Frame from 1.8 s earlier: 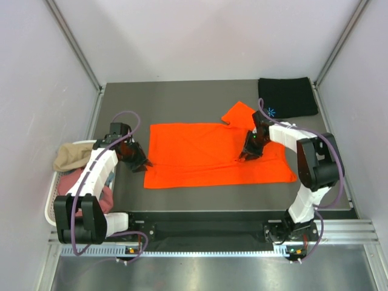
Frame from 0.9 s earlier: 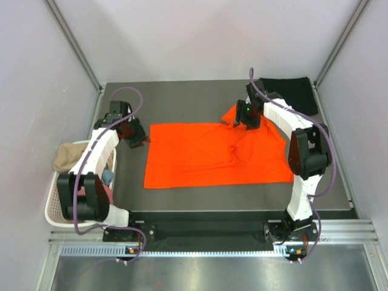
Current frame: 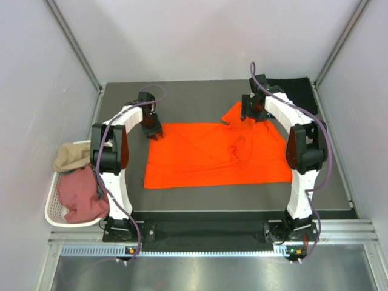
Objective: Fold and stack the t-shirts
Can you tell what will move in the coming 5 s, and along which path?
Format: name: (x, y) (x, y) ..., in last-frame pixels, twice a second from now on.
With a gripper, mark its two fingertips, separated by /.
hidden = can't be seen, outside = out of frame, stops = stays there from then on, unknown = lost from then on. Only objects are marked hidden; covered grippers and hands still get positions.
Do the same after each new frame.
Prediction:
robot's left gripper: (157, 139)/(162, 137) (153, 138)/(158, 136) (154, 138)/(159, 136) (156, 139)/(161, 136) (156, 139)/(161, 136) (157, 139)/(162, 136) (156, 131)/(161, 128) (151, 121)/(157, 118) (147, 126)/(153, 125) (152, 127)/(152, 127) (151, 129)/(151, 129)
robot's right gripper: (244, 120)/(256, 122) (239, 104)/(251, 107) (233, 99)/(244, 101) (236, 102)/(246, 103) (249, 106)/(257, 106) (245, 109)/(252, 109) (250, 109)/(250, 109) (250, 109)/(250, 109) (248, 108)/(248, 108) (248, 108)/(248, 108) (256, 100)/(256, 100)

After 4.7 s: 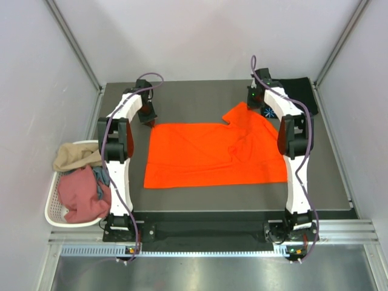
orange t-shirt: (219, 152) (219, 155) (219, 158) (218, 161) stops
robot's left gripper: (152, 127)/(152, 127) (149, 126)/(149, 126) (145, 138)/(145, 138) (145, 144)/(145, 144) (145, 153)/(145, 153) (143, 160)/(146, 159) (142, 151)/(149, 149) (160, 154)/(162, 153) (158, 153)/(159, 152) (151, 145)/(155, 143) (163, 146)/(167, 144)
robot's right gripper: (249, 109)/(249, 109) (262, 99)/(262, 99) (268, 124)/(268, 124) (282, 133)/(282, 133) (279, 148)/(279, 148) (279, 159)/(279, 160) (275, 142)/(283, 145) (275, 140)/(278, 141) (278, 139)/(281, 141) (277, 134)/(286, 137) (247, 132)/(258, 134)

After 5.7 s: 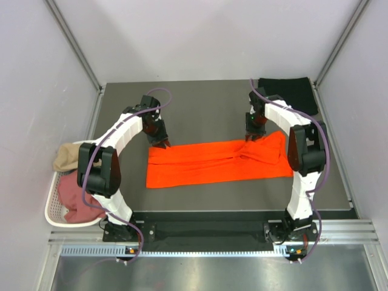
robot's left gripper: (166, 147)/(170, 146) (166, 148)/(170, 146) (166, 152)/(169, 151) (166, 153)/(170, 152) (167, 153)/(170, 152) (168, 155)/(171, 154) (166, 153)/(169, 151) (164, 154)/(167, 152) (159, 151)/(163, 149) (161, 152)/(164, 150) (160, 165)/(163, 163)
robot's right gripper: (247, 140)/(251, 141) (249, 145)/(249, 145) (245, 171)/(250, 173) (255, 158)/(263, 162) (276, 147)/(283, 152) (277, 133)/(282, 135) (278, 132)/(280, 133) (285, 134)/(285, 134) (282, 131)/(290, 135) (260, 124)/(269, 127) (250, 134)/(259, 137)

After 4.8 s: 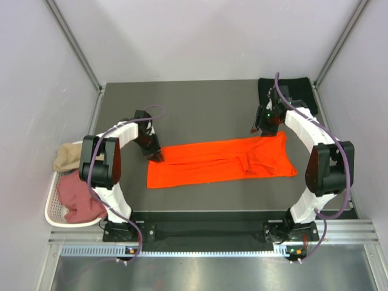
robot's left gripper: (160, 161)/(163, 160) (160, 171)/(163, 169) (160, 162)/(163, 160) (168, 160)/(171, 158) (168, 169)/(171, 167) (166, 170)/(169, 169) (165, 169)/(168, 167) (159, 171)/(162, 170) (154, 169)/(158, 167) (158, 154)/(162, 151) (153, 160)/(158, 156)
robot's right gripper: (252, 132)/(261, 135) (238, 137)/(247, 139) (210, 141)/(218, 141) (204, 148)/(212, 147) (208, 155)/(213, 155) (213, 165)/(219, 165) (217, 164)/(223, 164) (225, 158)/(231, 158) (230, 164)/(236, 163) (228, 138)/(235, 138) (229, 147)/(238, 146)

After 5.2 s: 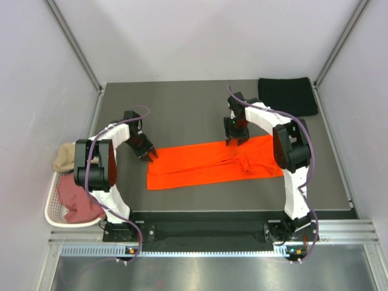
robot's left gripper: (152, 160)/(156, 157) (155, 151)/(160, 148) (225, 151)/(230, 151) (241, 171)/(247, 171) (241, 170)/(248, 170) (242, 173)/(246, 172) (242, 172)/(242, 172) (235, 173)/(238, 173) (230, 157)/(236, 158) (204, 156)/(209, 156) (207, 155)/(212, 155)
robot's right gripper: (228, 144)/(239, 144) (254, 145)/(267, 147) (277, 163)/(287, 168) (273, 168)/(281, 173) (272, 166)/(278, 170) (273, 168)/(275, 169) (274, 169)/(274, 169) (275, 173)/(280, 175) (276, 157)/(283, 160) (272, 174)/(278, 178) (268, 180)/(274, 184)

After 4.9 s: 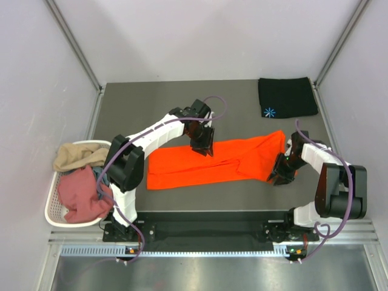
robot's right gripper: (268, 180)/(274, 184) (270, 177)/(270, 177) (266, 153)/(266, 153) (261, 141)/(267, 145) (253, 166)/(257, 168) (250, 165)/(254, 167) (250, 166)/(255, 169) (253, 162)/(260, 165) (252, 161)/(256, 163) (248, 152)/(248, 152) (239, 138)/(244, 142)

